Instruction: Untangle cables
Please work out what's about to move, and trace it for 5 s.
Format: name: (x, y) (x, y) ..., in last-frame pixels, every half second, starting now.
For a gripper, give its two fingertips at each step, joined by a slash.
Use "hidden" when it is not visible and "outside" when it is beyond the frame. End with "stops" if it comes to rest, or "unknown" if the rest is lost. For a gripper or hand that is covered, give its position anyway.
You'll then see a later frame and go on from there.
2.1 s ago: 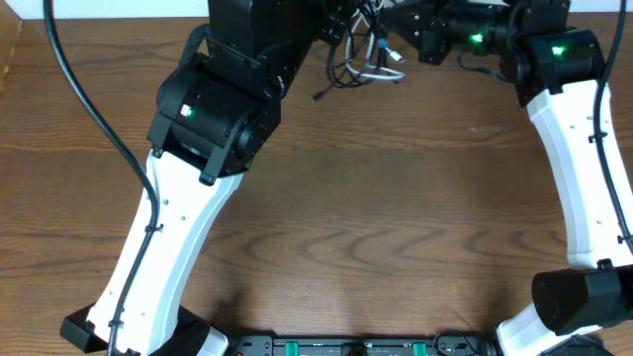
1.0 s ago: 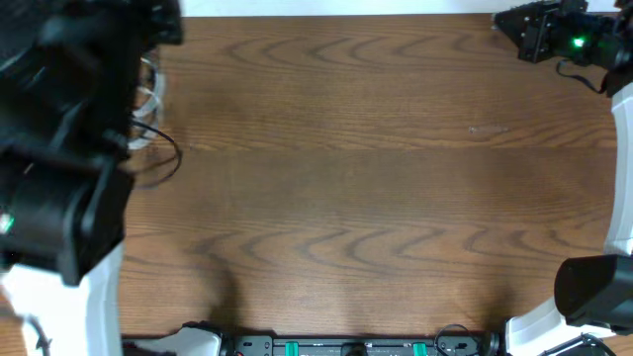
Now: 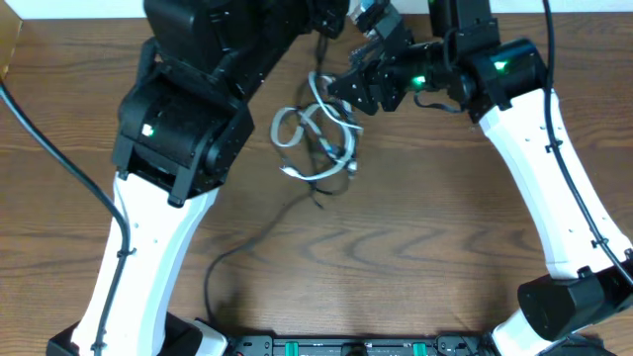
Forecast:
white cable: (319, 131) (343, 107) (425, 85) (467, 57) (445, 30) (430, 31) (417, 39) (400, 46) (413, 35) (425, 20) (458, 32)
black cable bundle: (307, 168) (331, 150) (414, 113) (451, 83) (428, 60) (416, 64) (400, 74) (388, 77) (404, 76) (423, 69) (440, 76)
robot's left gripper: outside outside outside outside (235, 3)/(292, 19) (349, 15)/(394, 47) (384, 24)/(421, 59) (401, 40)/(403, 42) (389, 36)/(391, 37) (310, 12)/(312, 13) outside
robot's right gripper: (329, 89)/(348, 66) (335, 71)/(335, 71) (413, 35)/(413, 35) (477, 32)/(477, 32) outside outside outside outside outside outside outside

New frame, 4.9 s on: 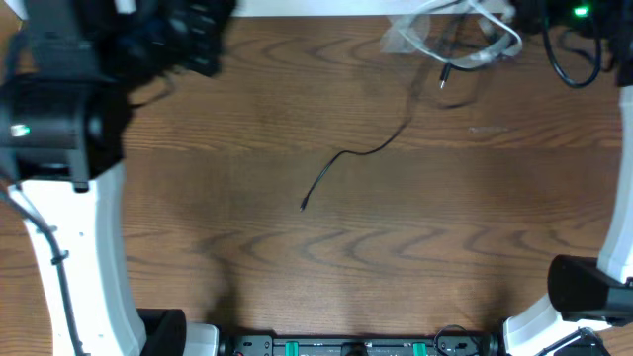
white cable: (457, 32) (464, 36) (436, 35) (408, 35) (398, 33) (392, 30) (390, 33) (397, 33) (396, 22) (378, 28) (369, 25)
black cable bundle: (435, 77) (458, 71) (437, 63) (410, 62) (401, 60) (395, 57) (401, 62) (417, 69) (405, 68) (412, 64) (444, 61)
robot's left gripper: outside outside/(217, 1) (286, 14)/(327, 37) (355, 32)/(384, 34) (329, 50)/(357, 43) (347, 51)/(359, 47) (349, 44)/(351, 44) (327, 24)/(328, 24) outside outside outside

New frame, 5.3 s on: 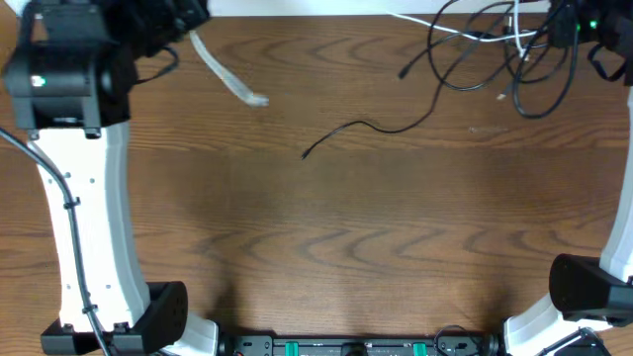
white cable: (366, 22) (362, 15) (391, 58) (385, 79) (368, 91) (366, 89) (361, 81) (391, 67) (435, 59) (371, 15) (341, 25)
black cable bundle: (465, 59) (475, 61) (428, 61) (393, 67) (366, 75) (368, 75) (370, 77) (404, 70) (455, 65) (493, 67) (497, 69)
robot's left gripper: outside outside outside (277, 24)/(330, 15) (337, 22)/(361, 24) (356, 25)/(359, 25) (331, 18)/(333, 18) outside outside outside outside
robot's right gripper: outside outside outside outside outside outside outside outside outside outside (547, 0)/(547, 0)

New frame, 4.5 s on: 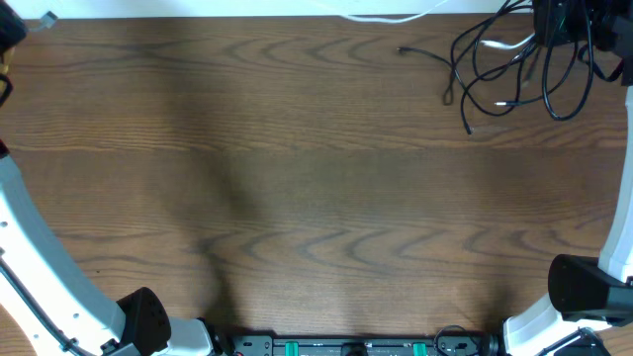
white cable: (371, 15) (341, 25) (371, 59) (341, 79) (311, 74) (329, 65) (341, 60) (343, 61) (384, 75) (484, 114) (584, 153)
black cable bundle: (493, 67) (497, 69) (502, 81) (423, 124) (368, 121) (368, 121) (368, 121) (368, 121) (389, 128) (441, 145) (493, 163)
robot's right gripper: outside (547, 0)/(547, 0) (540, 22)/(540, 22) (438, 73)/(466, 64) (371, 48)/(397, 28) (349, 46)/(361, 33) (345, 40)/(362, 19) (351, 28)/(355, 21) (376, 12)/(376, 12) (577, 14)/(577, 14) outside

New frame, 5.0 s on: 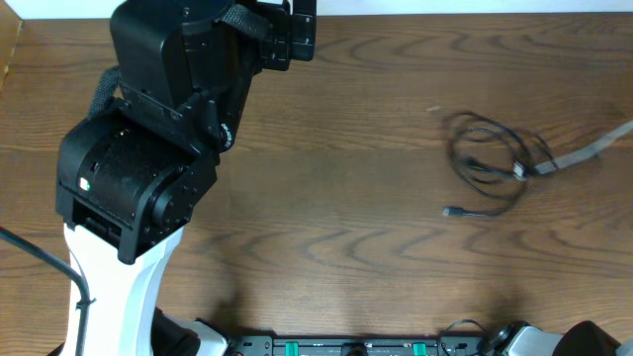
white cable: (584, 153) (598, 197) (609, 194) (610, 175) (611, 177) (613, 149) (609, 132) (603, 117) (595, 104) (583, 92) (577, 91)
black cable bundle: (493, 163) (545, 189) (556, 194) (556, 194) (556, 194) (556, 194) (556, 194) (556, 194) (553, 194) (545, 194) (534, 192)
robot's left gripper: outside outside (308, 5)/(374, 30) (377, 41)/(429, 65) (420, 71)/(464, 94) (475, 132)/(509, 150) (531, 194)/(562, 219) (518, 188)/(544, 218) (506, 195)/(531, 221) (522, 217)/(527, 224) (488, 181)/(509, 201)

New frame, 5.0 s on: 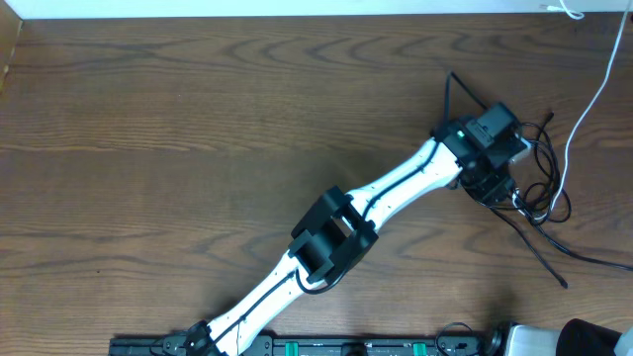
white cable: (577, 91) (576, 89) (555, 78) (535, 70) (520, 48) (485, 36) hidden (593, 198) (599, 133) (607, 128) (606, 127)
black cable bundle: (534, 192) (534, 190) (504, 176) (445, 135) (350, 82) (248, 85) (224, 92) (204, 105) (229, 104) (253, 108) (302, 125)
robot's left gripper: (488, 181)/(509, 201) (491, 189)/(512, 209) (496, 195)/(498, 197) (415, 138)/(416, 139) (283, 22)/(285, 23) (211, 11)/(213, 11) (132, 4)/(135, 3) (174, 3)/(176, 3) (181, 2)/(183, 2) (247, 7)/(249, 7) outside
robot's right gripper: outside outside outside outside outside outside outside outside outside outside (508, 33)/(548, 20)

